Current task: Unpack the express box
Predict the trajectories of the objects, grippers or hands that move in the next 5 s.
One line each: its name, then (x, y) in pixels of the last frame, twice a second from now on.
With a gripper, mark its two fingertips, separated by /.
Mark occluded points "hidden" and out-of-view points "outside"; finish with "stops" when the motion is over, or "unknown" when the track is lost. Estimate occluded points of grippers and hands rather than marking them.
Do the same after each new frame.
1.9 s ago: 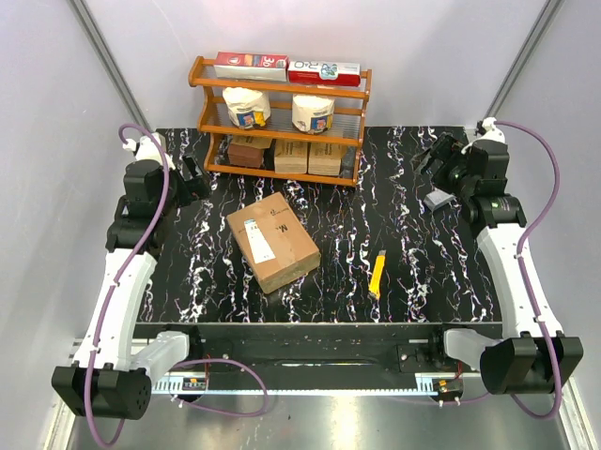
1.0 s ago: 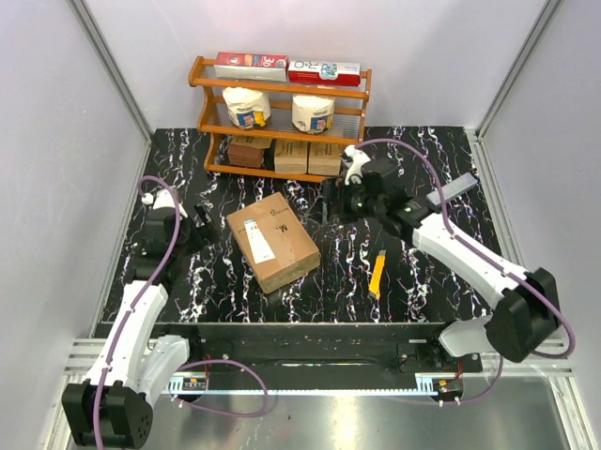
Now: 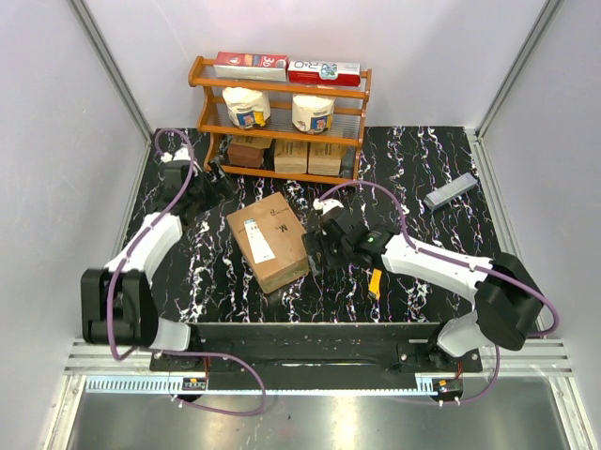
brown cardboard express box: (273, 242) (270, 237) (273, 240) (278, 245) (278, 245) (278, 245) (280, 245) (283, 243) (283, 243) (287, 239) (305, 242)
robot's left gripper: (212, 200)/(236, 186) (226, 208)/(248, 195) (223, 223)/(243, 206) (213, 233)/(236, 216) (210, 226)/(234, 210) (211, 222)/(235, 206) (208, 225)/(234, 211) (208, 225)/(234, 210) (222, 227)/(245, 211) (240, 219)/(258, 206) (273, 219)/(292, 217)
robot's right gripper: (310, 266)/(339, 255) (313, 251)/(343, 242) (323, 231)/(354, 223) (310, 228)/(333, 225) (309, 241)/(321, 240) (316, 249)/(323, 250) (322, 250)/(326, 250) (325, 252)/(329, 253) (326, 254)/(330, 255) (327, 255)/(331, 256) (343, 272)/(351, 273)

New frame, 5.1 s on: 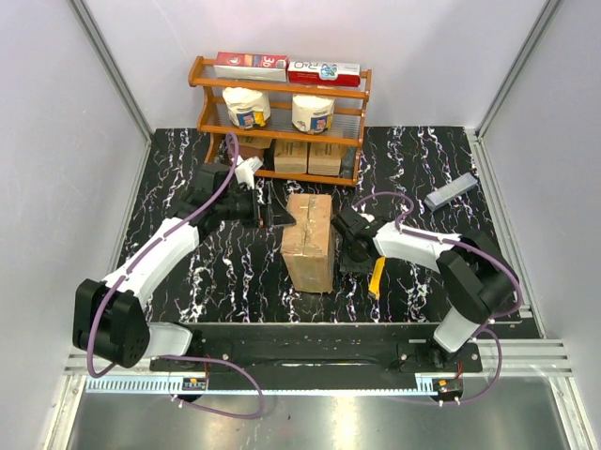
brown cardboard express box: (308, 243) (310, 243) (317, 244) (317, 244) (311, 240) (299, 232) stops
yellow utility knife: (377, 274) (377, 274) (377, 274) (377, 274) (377, 274) (377, 274) (377, 274) (377, 274) (377, 274) (375, 274) (359, 243)
robot's left gripper: (276, 222)/(295, 221) (277, 220)/(296, 219) (279, 210)/(298, 209) (295, 219)/(307, 218) (294, 217)/(301, 216) (278, 209)/(288, 209) (258, 194)/(284, 195) (251, 183)/(278, 189) (254, 189)/(280, 193) (253, 188)/(279, 192) (245, 179)/(273, 181)
robot's right gripper: (345, 273)/(354, 274) (345, 253)/(367, 257) (343, 222)/(370, 227) (328, 223)/(345, 226) (324, 221)/(332, 222) (306, 207)/(317, 209) (311, 191)/(336, 194) (366, 260)/(385, 264) (371, 266)/(385, 270) (376, 265)/(378, 266) (362, 220)/(364, 220)

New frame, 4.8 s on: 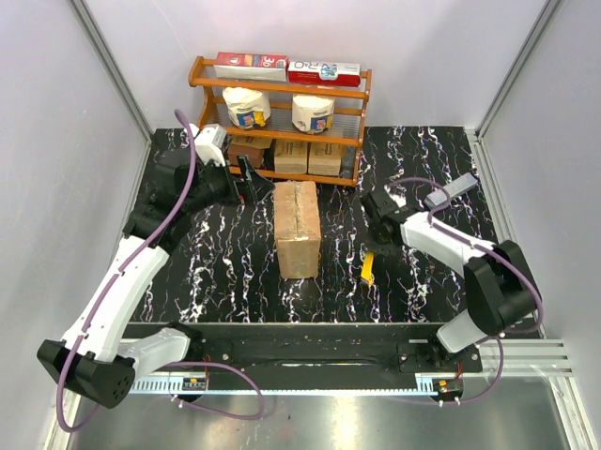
yellow utility knife: (369, 262) (338, 206) (311, 164) (307, 170) (303, 174) (292, 170) (287, 171) (287, 172) (289, 173) (292, 176) (288, 193)
robot's left gripper: (245, 183)/(273, 184) (253, 167)/(278, 174) (298, 176)/(303, 185) (311, 183)/(313, 191) (315, 189)/(315, 192) (299, 182)/(304, 184) (294, 186)/(300, 188) (295, 186)/(300, 188) (296, 187)/(301, 189) (291, 187)/(305, 193) (262, 160)/(280, 179)
robot's right gripper: (370, 252)/(372, 252) (347, 168)/(349, 169) (306, 148)/(306, 148) (301, 157)/(300, 157) (299, 161)/(300, 161) (297, 162)/(305, 161) (290, 164)/(298, 162) (286, 165)/(298, 162) (281, 168)/(292, 164) (283, 169)/(285, 168) (280, 189)/(281, 188)

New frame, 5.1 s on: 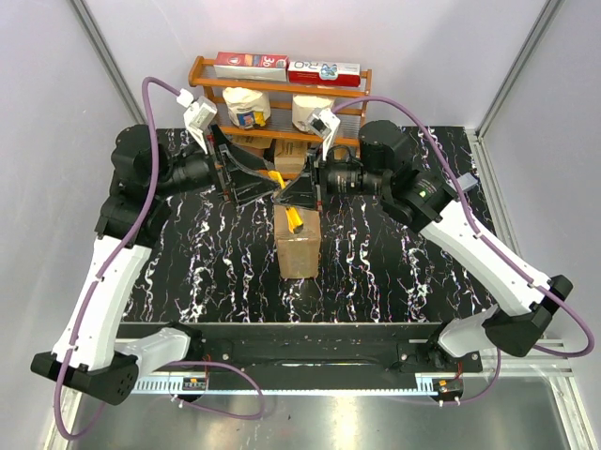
yellow utility knife: (285, 202) (288, 218) (286, 206) (267, 167) (258, 145) (259, 138) (264, 136) (265, 139) (268, 146) (304, 162) (334, 179)
robot's left gripper: (268, 163)/(280, 183) (279, 189)/(278, 196) (274, 183)/(274, 183) (242, 148)/(242, 149) (239, 132)/(240, 132) (241, 129)/(241, 129) (247, 129)/(247, 129) (247, 132)/(247, 132) (244, 140)/(259, 144) (213, 138)/(244, 141) (259, 222)/(283, 213)
robot's right gripper: (277, 199)/(278, 198) (277, 217)/(277, 216) (274, 220)/(282, 197) (272, 187)/(283, 172) (264, 160)/(275, 151) (268, 142)/(273, 139) (270, 136)/(268, 136) (268, 135)/(268, 135) (267, 144)/(268, 144) (306, 159)/(307, 159) (331, 177)/(333, 178)

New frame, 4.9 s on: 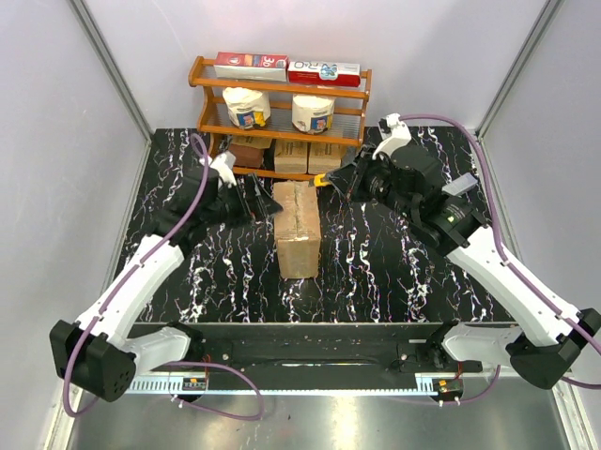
brown cardboard express box: (297, 230) (300, 231) (307, 231) (307, 231) (307, 231) (307, 231) (307, 231) (307, 231) (307, 231) (309, 231) (312, 233)
yellow utility knife: (334, 177) (333, 187) (330, 190) (322, 184) (315, 179) (311, 177) (311, 179) (311, 181) (312, 183) (313, 188) (317, 190)
robot's left gripper: (256, 215)/(281, 207) (279, 238)/(291, 228) (286, 236)/(298, 223) (272, 198)/(293, 184) (268, 206)/(290, 192) (275, 204)/(294, 193) (278, 203)/(293, 193) (278, 204)/(293, 194) (278, 203)/(292, 194) stops
robot's right gripper: (330, 175)/(332, 175) (328, 185)/(330, 185) (324, 189)/(327, 188) (318, 182)/(321, 182) (306, 177)/(309, 176) (305, 176)/(308, 176) (304, 177)/(307, 177) (304, 180)/(307, 179) (304, 181)/(307, 180) (308, 189)/(310, 189) (313, 192)/(316, 191)

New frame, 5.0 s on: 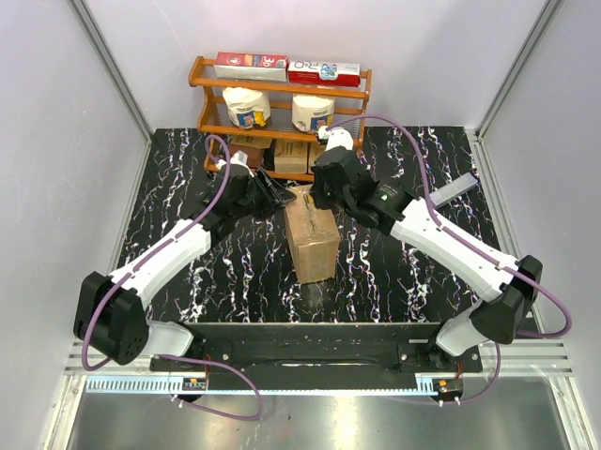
yellow utility knife: (317, 190) (318, 196) (317, 198) (317, 198) (318, 198) (319, 199) (322, 200) (324, 201) (328, 203) (331, 211) (335, 214)
robot's left gripper: (283, 204)/(293, 196) (284, 205)/(294, 196) (284, 214)/(304, 200) (290, 210)/(304, 201) (291, 212)/(303, 202) (281, 205)/(302, 192) stops
robot's right gripper: (313, 192)/(316, 192) (315, 201)/(318, 200) (314, 202)/(317, 201) (313, 202)/(316, 202) (315, 201)/(318, 200) (316, 201)/(319, 200) (319, 200)/(322, 200) (321, 203)/(323, 202) (324, 206)/(327, 206) (327, 214)/(330, 213) (326, 216)/(329, 216)

